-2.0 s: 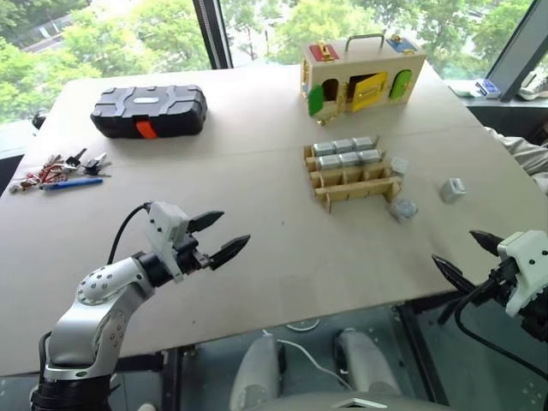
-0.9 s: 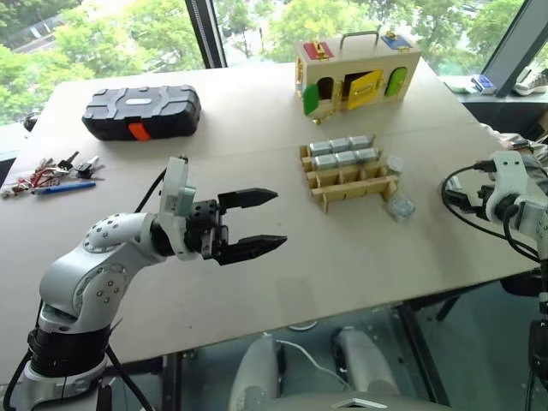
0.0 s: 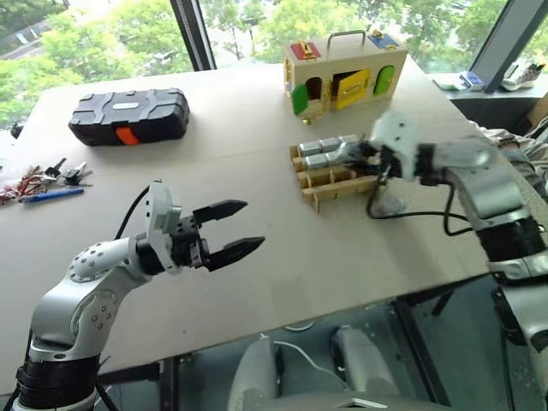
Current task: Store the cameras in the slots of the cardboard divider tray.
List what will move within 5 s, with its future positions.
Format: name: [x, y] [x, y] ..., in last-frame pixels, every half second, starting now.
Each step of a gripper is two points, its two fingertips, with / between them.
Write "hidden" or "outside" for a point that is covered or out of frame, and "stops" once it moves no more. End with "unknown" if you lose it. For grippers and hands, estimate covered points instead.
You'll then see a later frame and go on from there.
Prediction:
small silver camera: [344, 154] [334, 178] [326, 178] [325, 179] [324, 181] [325, 181] [325, 181] [323, 181] [327, 180] [335, 180] [339, 180]
small silver camera: [390, 204] [397, 207] [393, 205] [391, 205] [393, 205] [394, 206] [395, 206] [395, 204] [358, 196] [343, 183] [362, 169]
small silver camera: hidden hidden hidden hidden hidden hidden [389, 164] [387, 164] [392, 166] [401, 168] [404, 169]
cardboard divider tray: [338, 173] [345, 173] [342, 173] [340, 173] [340, 174] [341, 174] [342, 174] [340, 174] [345, 174] [354, 175] [357, 175]
left gripper: [248, 203]/[265, 238] [230, 209]/[252, 243] [222, 215]/[247, 247] [221, 213]/[247, 247] [230, 210]/[252, 245] [241, 205]/[259, 243] [251, 201]/[265, 241] [277, 192]/[291, 211] [306, 189]/[317, 199] [329, 179]/[337, 184] [355, 161]/[365, 171]
right gripper: [341, 165]/[351, 147] [331, 186]/[340, 170] [323, 185]/[334, 170] [321, 187]/[332, 170] [340, 198]/[358, 180] [367, 209]/[390, 195] [386, 217]/[411, 205] [384, 212]/[405, 192] [357, 217]/[373, 183] [344, 213]/[365, 171] [397, 204]/[432, 168]

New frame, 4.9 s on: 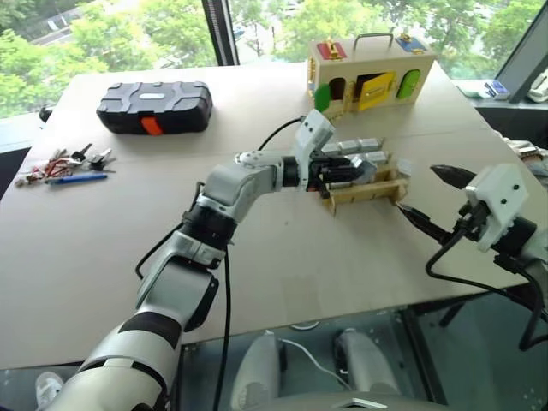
left gripper: [354, 161]/[365, 171] [359, 160]/[367, 172] [360, 161]/[368, 175] [358, 160]/[365, 174] [355, 159]/[362, 171] [355, 162]/[361, 176] [355, 160]/[360, 183] [347, 141]/[363, 165] [356, 144]/[372, 167] [359, 144]/[378, 167] [358, 151]/[370, 174]
right gripper: [396, 203]/[429, 167] [404, 208]/[444, 172] [408, 215]/[450, 182] [404, 219]/[444, 185] [405, 219]/[446, 186] [405, 220]/[446, 187] [405, 221]/[446, 187] [410, 206]/[451, 176] [412, 208]/[455, 180] [417, 211]/[461, 184] [419, 212]/[464, 184]

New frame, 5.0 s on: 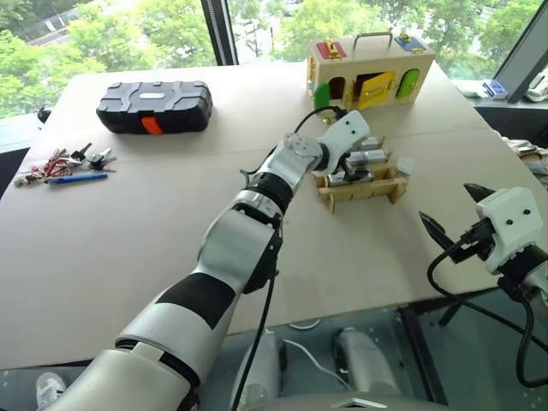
small silver camera: [337, 178] [335, 178] [329, 178] [327, 178] [326, 178] [323, 178] [316, 177] stops
small silver camera: [360, 176] [358, 176] [352, 175] [351, 174] [349, 174] [346, 174] [340, 174] stops
small silver camera: [404, 168] [401, 167] [395, 165] [393, 165] [392, 164] [388, 164] [384, 163] [382, 162] stops
cardboard divider tray: [355, 173] [353, 173] [347, 173] [345, 172] [344, 172] [340, 172] [334, 172] stops
left gripper: [358, 151]/[370, 174] [396, 127]/[421, 151] [324, 138]/[343, 164] [289, 159]/[311, 184] [263, 170]/[289, 193] [256, 175]/[284, 197] [253, 180]/[281, 202] [257, 182]/[284, 204] [263, 185]/[289, 206] [269, 187]/[295, 208] [267, 187]/[294, 209]
right gripper: [419, 212]/[464, 184] [438, 190]/[485, 172] [422, 148]/[458, 141] [399, 167]/[427, 151] [389, 172]/[413, 154] [384, 173]/[407, 154] [377, 172]/[398, 155] [375, 171]/[395, 155] [374, 170]/[394, 155] [373, 170]/[393, 155] [371, 166]/[391, 151]

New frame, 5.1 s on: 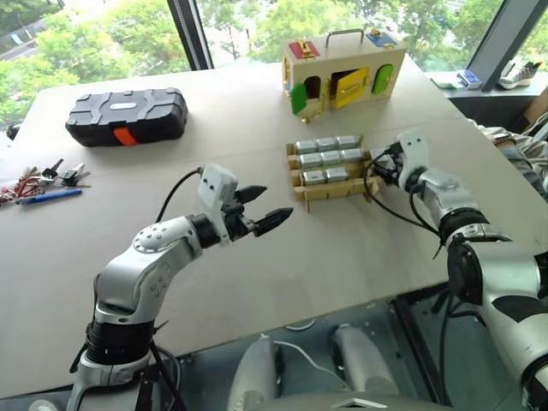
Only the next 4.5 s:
small silver camera: [313, 177] [315, 177] [324, 177] stops
small silver camera: [337, 175] [338, 175] [347, 176] [350, 176] [354, 176] [355, 176] [355, 176] [355, 176] [354, 176] [350, 176]
small silver camera: [380, 158] [383, 156] [373, 148] [371, 153] [380, 146] [386, 169] [380, 171] [379, 173] [377, 175] [373, 175]
cardboard divider tray: [331, 172] [333, 172] [342, 172] [345, 172] stops
left gripper: [267, 187]/[294, 209] [268, 184]/[295, 204] [361, 137]/[369, 140] [368, 142]/[376, 146] [379, 135]/[387, 140] [388, 156]/[396, 172] [383, 161]/[388, 175] [385, 156]/[392, 173] [373, 133]/[391, 158] [309, 120]/[331, 138]
right gripper: [371, 165]/[390, 150] [373, 163]/[393, 147] [368, 164]/[385, 140] [362, 170]/[382, 144] [372, 179]/[402, 145] [390, 203]/[428, 174] [395, 206]/[436, 180] [397, 208]/[439, 182] [401, 210]/[444, 185] [414, 212]/[458, 189]

